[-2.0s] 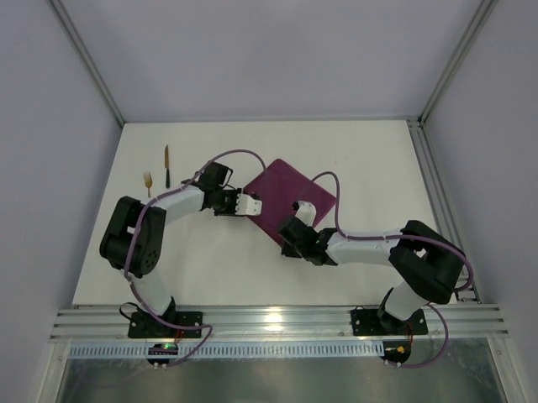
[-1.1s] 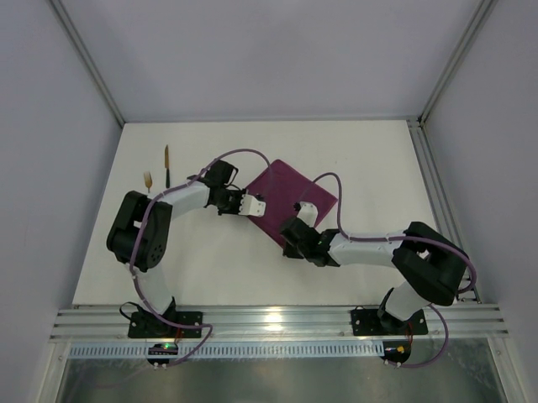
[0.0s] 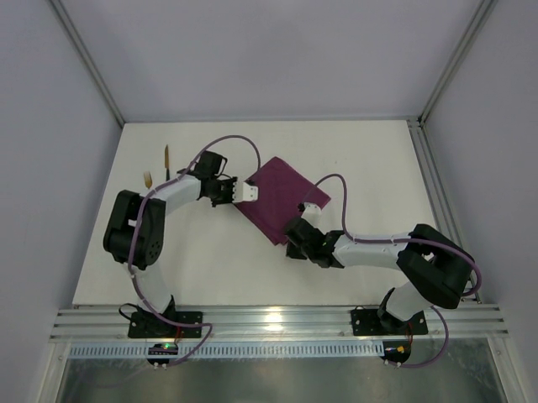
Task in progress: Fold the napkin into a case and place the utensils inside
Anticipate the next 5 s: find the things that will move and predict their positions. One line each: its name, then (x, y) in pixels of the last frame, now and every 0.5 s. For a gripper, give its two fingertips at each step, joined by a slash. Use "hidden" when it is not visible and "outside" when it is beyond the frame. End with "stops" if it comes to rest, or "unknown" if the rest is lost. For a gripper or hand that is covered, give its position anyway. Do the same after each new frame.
robot's left gripper: (233, 200)/(233, 200) (230, 195)/(230, 201) (233, 201)/(233, 201) (233, 201)/(233, 202) (233, 199)/(233, 201) (233, 200)/(233, 200) (230, 195)/(230, 195) (230, 196)/(230, 198) stops
robot's right gripper: (289, 249)/(289, 249) (290, 249)/(290, 249) (289, 253)/(292, 253) (265, 252)/(274, 253) (267, 245)/(275, 247) (268, 239)/(274, 241) (274, 240)/(274, 240) (277, 242)/(277, 242) (284, 246)/(291, 247) (274, 230)/(276, 230) (282, 234)/(282, 234)

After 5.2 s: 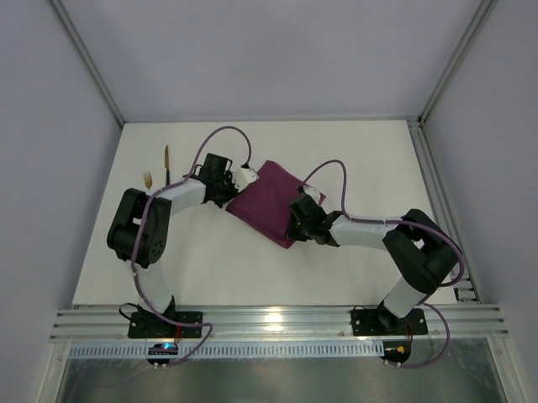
purple cloth napkin: (276, 204) (277, 204) (277, 204) (275, 205) (262, 220) (249, 247) (248, 249) (244, 240) (242, 235) stops
robot's left gripper: (227, 197)/(229, 200) (218, 196)/(221, 200) (162, 195)/(169, 198) (169, 203)/(176, 206) (170, 204)/(177, 207) (179, 215)/(185, 218) (210, 228)/(214, 231) (207, 220)/(210, 222) (207, 210)/(211, 213) (204, 257)/(207, 262) (200, 256)/(203, 261)
robot's right gripper: (287, 234)/(287, 234) (288, 209)/(293, 208) (229, 213)/(242, 205) (238, 220)/(240, 218) (234, 248)/(234, 248) (222, 278)/(229, 264) (261, 226)/(262, 226) (273, 215)/(273, 215) (279, 213)/(280, 213) (266, 257)/(266, 257) (270, 260)/(270, 260)

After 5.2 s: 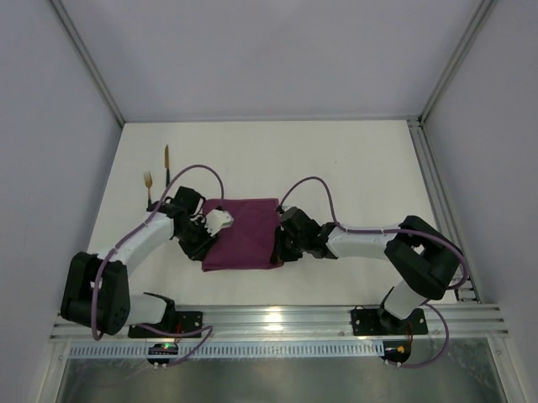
robot's left gripper: (199, 252)/(203, 259) (208, 257)/(208, 277) (212, 253)/(212, 266) (213, 263)/(213, 263) (212, 259)/(212, 259) (211, 262)/(211, 267) (214, 260)/(215, 273) (234, 257)/(234, 270) (249, 254)/(250, 279) (254, 244)/(257, 266) (248, 244)/(251, 258)
robot's right gripper: (271, 260)/(271, 260) (272, 250)/(272, 250) (274, 250)/(275, 249) (274, 231)/(290, 221) (276, 287)/(280, 261) (283, 246)/(297, 237) (275, 260)/(289, 261) (274, 260)/(276, 261) (268, 256)/(268, 256) stops

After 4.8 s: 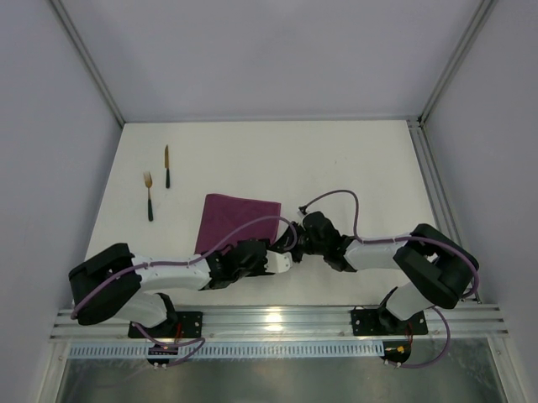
purple cloth napkin: (238, 229) (238, 230) (238, 231) (240, 237) (239, 238) (237, 241) (238, 242) (240, 242) (244, 246) (244, 253) (244, 250)
robot's left gripper: (255, 244)/(258, 259) (227, 240)/(231, 253) (224, 253)/(224, 253) (225, 261)/(225, 261) (224, 262)/(224, 262) (222, 265)/(222, 265) (219, 265)/(219, 269) (212, 261)/(213, 270) (207, 268)/(207, 268) (208, 275)/(208, 277) (207, 256)/(208, 262)
robot's right gripper: (265, 253)/(265, 253) (268, 256)/(268, 256) (267, 255)/(272, 259) (287, 243)/(302, 234) (281, 281)/(286, 255) (259, 276)/(263, 254) (262, 268)/(262, 267) (262, 267)/(262, 267) (267, 276)/(267, 276) (271, 282)/(271, 282) (271, 274)/(271, 274)

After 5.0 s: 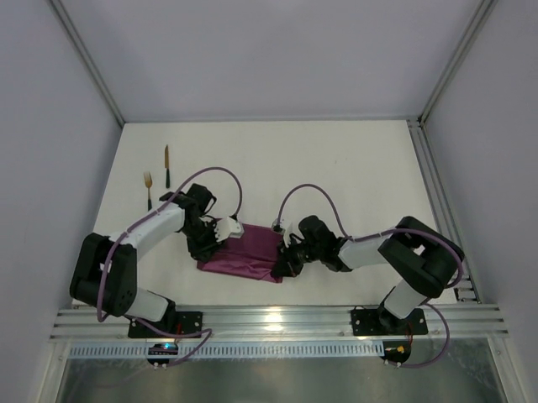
purple cloth napkin: (244, 250) (243, 249) (243, 246) (245, 245) (249, 243) (250, 241) (249, 240) (249, 240) stops
robot's left gripper: (206, 256)/(207, 262) (208, 260)/(208, 260) (209, 259)/(209, 259) (210, 257)/(210, 257) (216, 244)/(216, 244) (216, 244)/(216, 244) (216, 240)/(217, 242) (216, 237)/(217, 240) (218, 234)/(218, 234) (219, 231)/(219, 231) (220, 225)/(220, 226)
robot's right gripper: (271, 274)/(271, 274) (270, 273)/(271, 273) (267, 264)/(276, 252) (250, 236)/(250, 236) (250, 243)/(250, 243) (251, 241)/(253, 241) (248, 233)/(255, 226) (246, 246)/(253, 239) (252, 245)/(252, 245) (252, 227)/(253, 227) (247, 228)/(247, 228)

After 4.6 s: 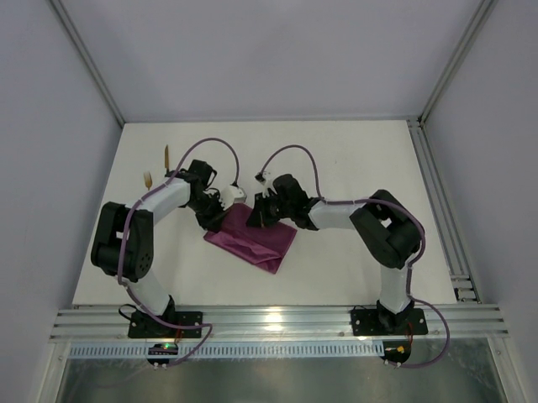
robot's left gripper: (219, 231)/(219, 231) (221, 223)/(221, 224) (219, 224)/(221, 228) (219, 221)/(222, 225) (216, 200)/(223, 209) (225, 197)/(233, 204) (230, 207)/(230, 207) (216, 223)/(216, 223) (199, 207)/(207, 214) (206, 233)/(209, 238) (209, 236)/(209, 236)
robot's right gripper: (247, 224)/(247, 224) (247, 229)/(247, 229) (248, 224)/(250, 223) (249, 246)/(249, 246) (254, 247)/(254, 247) (255, 247)/(255, 247) (258, 246)/(258, 246) (260, 241)/(260, 241) (259, 240)/(259, 240) (259, 240)/(259, 240) (258, 237)/(260, 236)

